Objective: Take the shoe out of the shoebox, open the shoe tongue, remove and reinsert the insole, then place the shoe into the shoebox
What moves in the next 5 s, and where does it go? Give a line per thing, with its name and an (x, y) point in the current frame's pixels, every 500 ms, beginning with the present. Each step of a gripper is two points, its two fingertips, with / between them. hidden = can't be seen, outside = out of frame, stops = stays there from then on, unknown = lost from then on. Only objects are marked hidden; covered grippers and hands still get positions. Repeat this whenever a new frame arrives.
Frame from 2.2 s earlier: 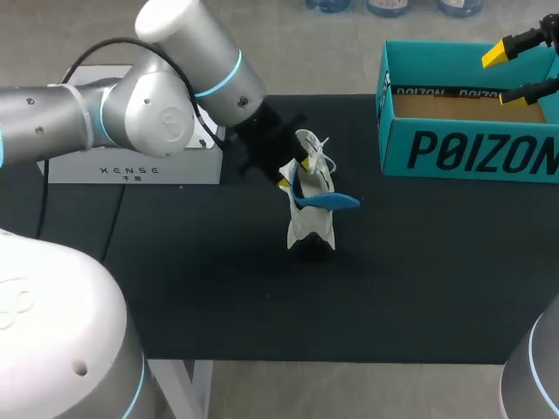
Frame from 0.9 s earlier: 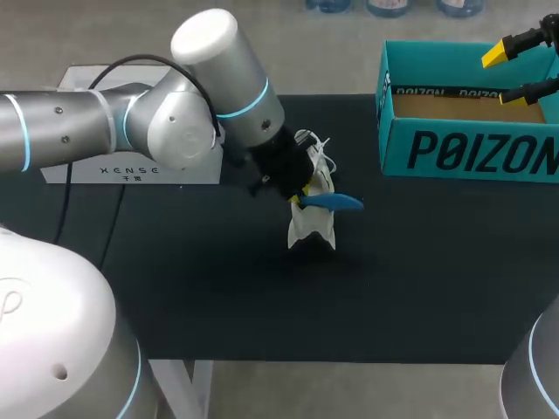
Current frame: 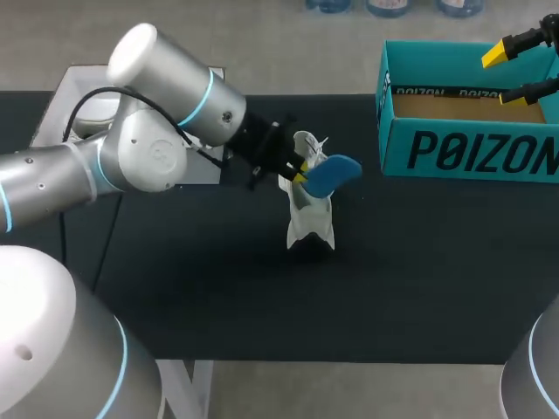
blue and black insole: (322, 177) (328, 175) (327, 180) (323, 183) (319, 183) (317, 177) (318, 185) (316, 190) (318, 187) (322, 180) (326, 173)
robot's left gripper: (307, 177)/(306, 178) (318, 177)/(317, 178) (320, 185)/(319, 186) (313, 196)/(313, 197) (309, 191)/(308, 192) (305, 184)/(304, 184) (313, 176)/(311, 193) (311, 176)/(307, 197) (309, 177)/(305, 188) (315, 175)/(315, 176) (311, 178)/(311, 179)

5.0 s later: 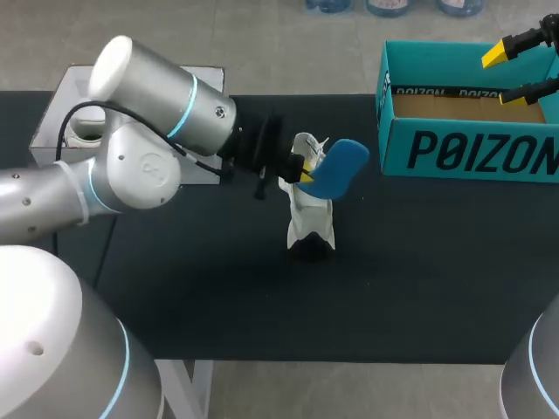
blue and black insole: (326, 173) (318, 181) (315, 185) (314, 188) (313, 188) (313, 187) (308, 192) stops
robot's left gripper: (311, 178)/(311, 179) (307, 193)/(307, 194) (302, 189)/(302, 190) (304, 188)/(304, 192) (309, 192)/(308, 198) (304, 192)/(304, 193) (312, 188)/(309, 203) (303, 192)/(303, 193) (312, 184)/(308, 201) (308, 195)/(308, 196) (302, 190)/(302, 191)

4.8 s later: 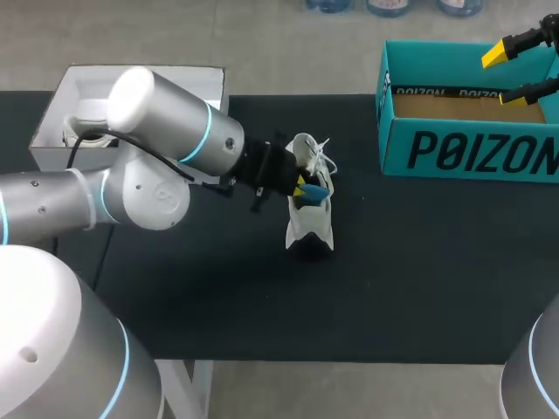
robot's left gripper: (303, 190)/(303, 191) (305, 197)/(305, 197) (311, 192)/(308, 202) (304, 201)/(304, 202) (308, 196)/(306, 200) (306, 200)/(304, 205) (308, 206)/(308, 206) (306, 175)/(293, 193) (299, 187)/(299, 187) (305, 206)/(305, 206) (310, 218)/(310, 218)

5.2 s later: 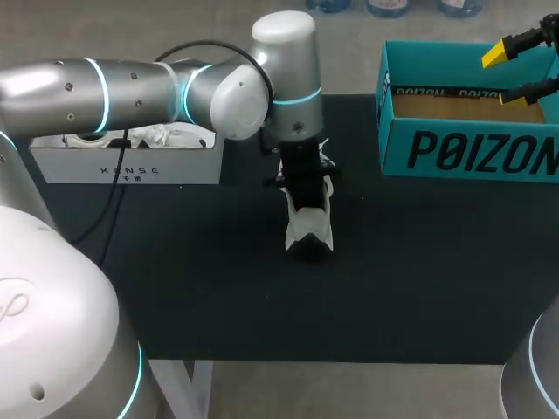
robot's left gripper: (307, 218)/(307, 218) (303, 206)/(303, 206) (304, 191)/(303, 191) (320, 186)/(289, 190) (328, 179)/(287, 185) (327, 172)/(287, 179) (320, 139)/(279, 148) (309, 143)/(298, 146) (303, 171)/(303, 171) (309, 168)/(309, 168) (301, 165)/(301, 165)

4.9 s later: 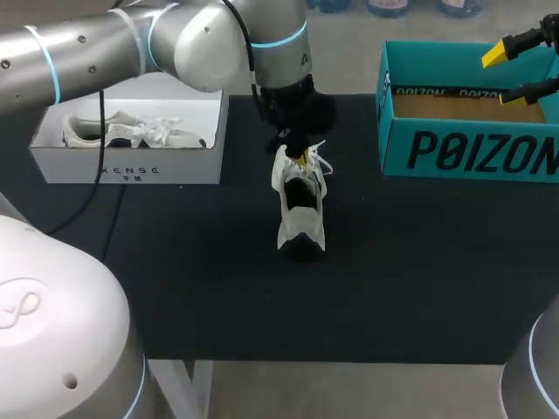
white sneaker: (300, 200) (300, 203) (300, 203) (300, 203) (300, 203) (300, 203) (300, 203) (319, 193) (306, 181) (290, 169) (247, 133)
robot's left gripper: (302, 163)/(302, 163) (301, 211)/(301, 211) (304, 208)/(304, 208) (302, 208)/(302, 208) (301, 199)/(298, 219) (309, 217)/(307, 235) (304, 228)/(303, 259) (312, 241)/(311, 248) (269, 224)/(264, 228) (247, 206)/(241, 208) (178, 140)/(170, 140)

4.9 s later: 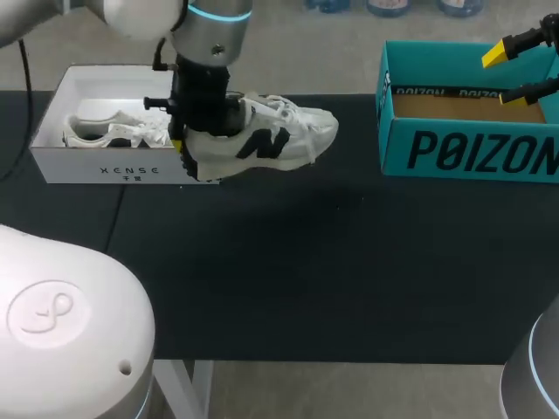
white sneaker: (256, 139) (210, 111) (209, 110) (159, 73) (132, 61) (129, 59) (141, 86) (145, 103) stops
robot's left gripper: (193, 156)/(186, 156) (136, 124)/(128, 123) (135, 121)/(127, 121) (84, 82)/(77, 82) (61, 63)/(54, 63) (63, 63)/(56, 63) (77, 89)/(71, 88) (87, 108)/(81, 108) (97, 100)/(73, 101) (107, 86)/(69, 86) (98, 123)/(59, 121)

